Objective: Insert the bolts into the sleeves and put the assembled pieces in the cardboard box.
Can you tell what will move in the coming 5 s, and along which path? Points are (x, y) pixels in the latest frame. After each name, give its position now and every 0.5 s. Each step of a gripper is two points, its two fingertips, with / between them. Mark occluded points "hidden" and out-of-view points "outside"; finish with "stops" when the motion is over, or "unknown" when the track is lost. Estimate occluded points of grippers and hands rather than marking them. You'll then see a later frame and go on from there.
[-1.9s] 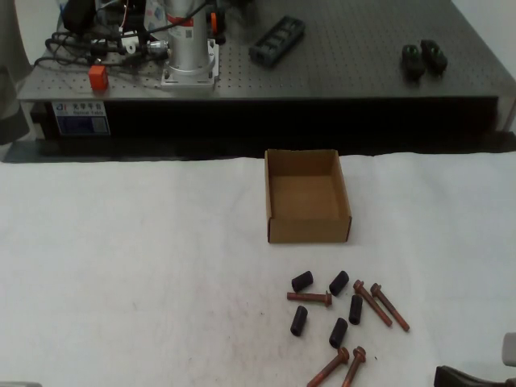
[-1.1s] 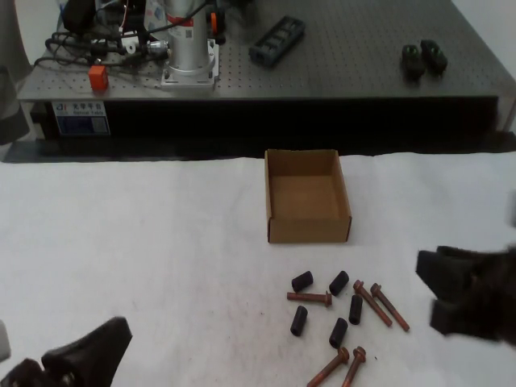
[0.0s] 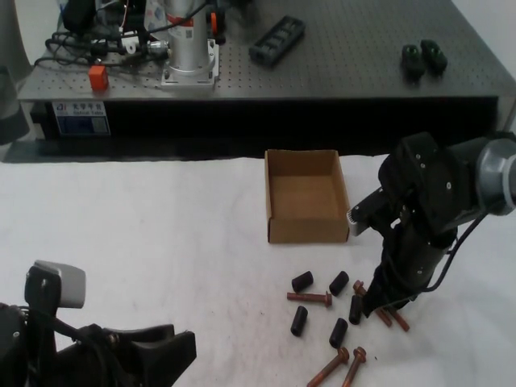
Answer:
copper-colored bolt: (389, 306) (389, 307) (385, 295) (416, 254) (432, 245) (423, 238) (365, 149) (333, 99) (335, 98) stops
black sleeve: (299, 321) (299, 321) (299, 321) (299, 321) (299, 321) (300, 317) (328, 260) (338, 188) (329, 170) (328, 154) (330, 148)
left gripper: (170, 333)/(192, 343) (175, 335)/(196, 347) (218, 268)/(237, 285) (285, 308)/(305, 316) (283, 317)/(308, 335) (293, 321)/(308, 334) (326, 265)/(336, 275) (337, 195)/(347, 206) (328, 177)/(338, 187) (327, 161)/(337, 172) (328, 154)/(338, 165)
right gripper: (378, 311)/(398, 303) (382, 313)/(395, 308) (379, 293)/(391, 289) (410, 251)/(421, 247) (425, 242)/(436, 237) (413, 234)/(425, 228) (355, 143)/(365, 136) (324, 88)/(333, 82) (326, 84)/(336, 78) (328, 82)/(337, 75) (328, 81)/(338, 74)

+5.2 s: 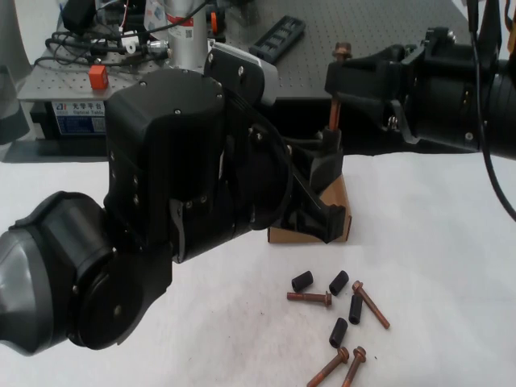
copper-colored bolt: (336, 95) (306, 103) (327, 129) (329, 198) (323, 201) (313, 201) (313, 201) (313, 201) (313, 201) hidden hidden
copper-colored bolt: (370, 304) (370, 304) (370, 304) (370, 304) (370, 304) (370, 304) (370, 304) (370, 304) (379, 293) (401, 266) (422, 239)
black sleeve: (330, 147) (306, 102) (326, 121) (330, 193) (322, 197) (312, 198) (312, 198) (312, 198) (312, 198) hidden hidden
left gripper: (328, 153)/(338, 164) (305, 109)/(314, 118) (322, 120)/(333, 127) (325, 192)/(335, 198) (310, 185)/(332, 189) (239, 134)/(262, 145) (215, 158)/(240, 169) (213, 159)/(239, 170) (227, 174)/(252, 186) (263, 212)/(285, 225) (299, 250)/(318, 264)
right gripper: (328, 81)/(338, 73) (391, 56)/(394, 39) (470, 59)/(478, 41) (472, 75)/(480, 59) (451, 142)/(463, 124) (373, 258)/(393, 258) (362, 298)/(388, 294) (364, 302)/(384, 298) (374, 294)/(386, 290) (394, 264)/(406, 260) (414, 234)/(427, 230)

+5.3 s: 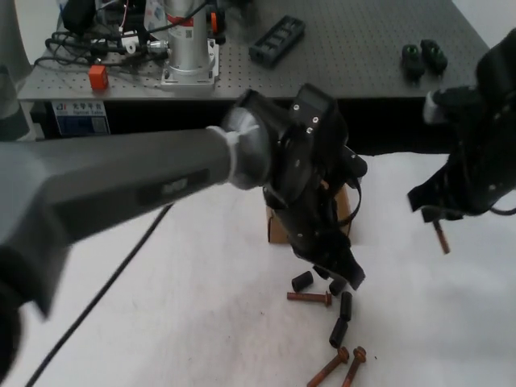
copper-colored bolt: (435, 223) (440, 221) (442, 223) (415, 197) (369, 151) (323, 105) (322, 101) (324, 99) (321, 107) (296, 93) (299, 121)
black sleeve: (302, 281) (302, 281) (301, 282) (304, 261) (310, 224) (315, 187) (314, 160) (314, 156) (312, 148) (296, 93) (298, 114)
left gripper: (320, 273)/(338, 287) (301, 269)/(318, 283) (293, 276)/(307, 289) (298, 260)/(309, 270) (305, 222)/(315, 231) (313, 185)/(322, 192) (312, 158)/(321, 165) (310, 154)/(319, 161) (309, 145)/(318, 153) (295, 90)/(304, 96) (293, 118)/(304, 124)
right gripper: (427, 216)/(439, 212) (431, 214)/(443, 210) (433, 216)/(446, 211) (407, 188)/(419, 183) (363, 139)/(373, 132) (318, 90)/(328, 82) (318, 84)/(327, 77) (318, 82)/(328, 75) (316, 92)/(327, 84) (354, 72)/(363, 62) (386, 106)/(396, 95)

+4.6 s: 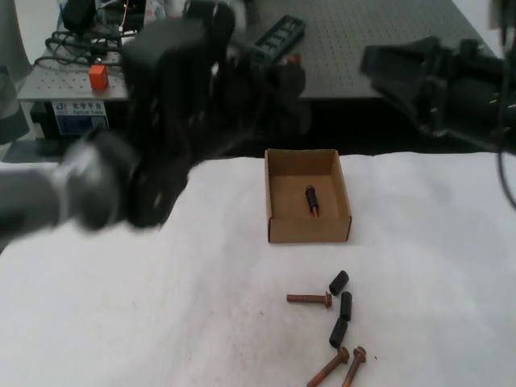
copper-colored bolt: (290, 89) (301, 129) (298, 161) (295, 193) (294, 199) (294, 199) (294, 199) (294, 199) (294, 199) (294, 199) hidden
black sleeve: (293, 80) (300, 123) (298, 155) (296, 187) (296, 193) (296, 193) (296, 193) (296, 193) (296, 193) (296, 193) hidden
black sleeve: (339, 283) (339, 283) (339, 283) (339, 283) (339, 283) (340, 284) (346, 289) (349, 292) (349, 288) (392, 233) (433, 192)
left gripper: (291, 77)/(301, 82) (293, 128)/(305, 134) (281, 114)/(297, 122) (268, 100)/(290, 111) (221, 183)/(242, 195) (176, 260)/(195, 273) (167, 273)/(186, 286) (171, 273)/(189, 286) (193, 268)/(205, 284) (257, 253)/(264, 271) (307, 271)/(311, 290)
right gripper: (364, 66)/(373, 56) (391, 116)/(402, 105) (377, 204)/(394, 198) (363, 292)/(385, 292) (340, 297)/(358, 295) (327, 276)/(353, 269) (337, 297)/(359, 293) (343, 301)/(355, 298) (344, 297)/(356, 295) (384, 242)/(396, 242) (425, 201)/(436, 202)

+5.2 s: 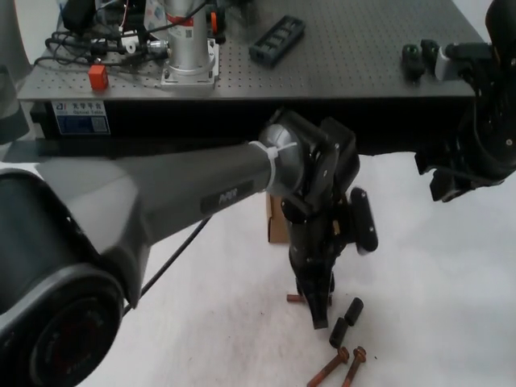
copper-colored bolt: (310, 299) (310, 299) (306, 225) (300, 122) (305, 125) (310, 128) (314, 131) (345, 117) hidden hidden (332, 200)
black sleeve: (442, 187) (439, 190) (410, 227) (369, 276) (350, 247) (332, 218) (313, 189) (346, 122) (356, 118) (343, 165) (331, 197)
left gripper: (316, 289)/(318, 308) (315, 293)/(318, 310) (309, 215)/(312, 223) (300, 103)/(306, 110) (305, 107)/(310, 115) (311, 111)/(315, 119) (316, 115)/(320, 123) (322, 123)/(328, 134) (281, 215)/(289, 229) (238, 287)/(239, 309) (199, 261)/(199, 282)
right gripper: (435, 198)/(446, 198) (431, 201)/(443, 202) (403, 238)/(413, 235) (364, 289)/(372, 280) (344, 261)/(352, 252) (324, 234)/(333, 225) (305, 206)/(314, 198) (336, 137)/(346, 130) (348, 127)/(360, 122) (331, 156)/(349, 152) (354, 130)/(378, 127)

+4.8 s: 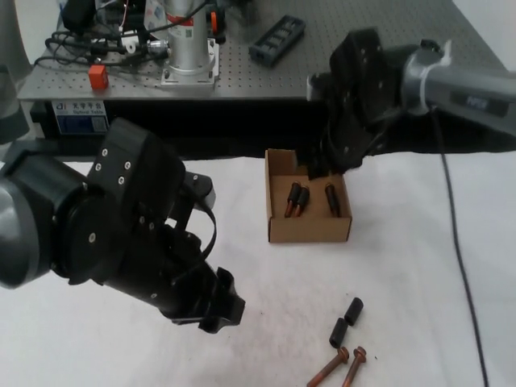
black sleeve: (354, 311) (354, 311) (354, 311) (354, 311) (354, 311) (354, 311) (354, 311) (354, 311) (353, 312) (355, 307) (355, 281)
left gripper: (224, 299)/(216, 328) (161, 203)/(173, 214) (125, 164)/(133, 177) (126, 161)/(135, 175) (176, 211)/(188, 222) (178, 214)/(189, 225) (175, 232)/(186, 244) (173, 238)/(185, 249) (173, 238)/(185, 249) (178, 245)/(189, 256) (197, 273)/(209, 285)
right gripper: (315, 173)/(338, 169) (411, 66)/(438, 65) (415, 182)/(428, 166) (440, 181)/(448, 165) (414, 202)/(452, 206) (368, 268)/(399, 272) (344, 285)/(372, 297) (340, 305)/(368, 319) (346, 313)/(360, 319) (347, 311)/(360, 318) (346, 286)/(360, 292)

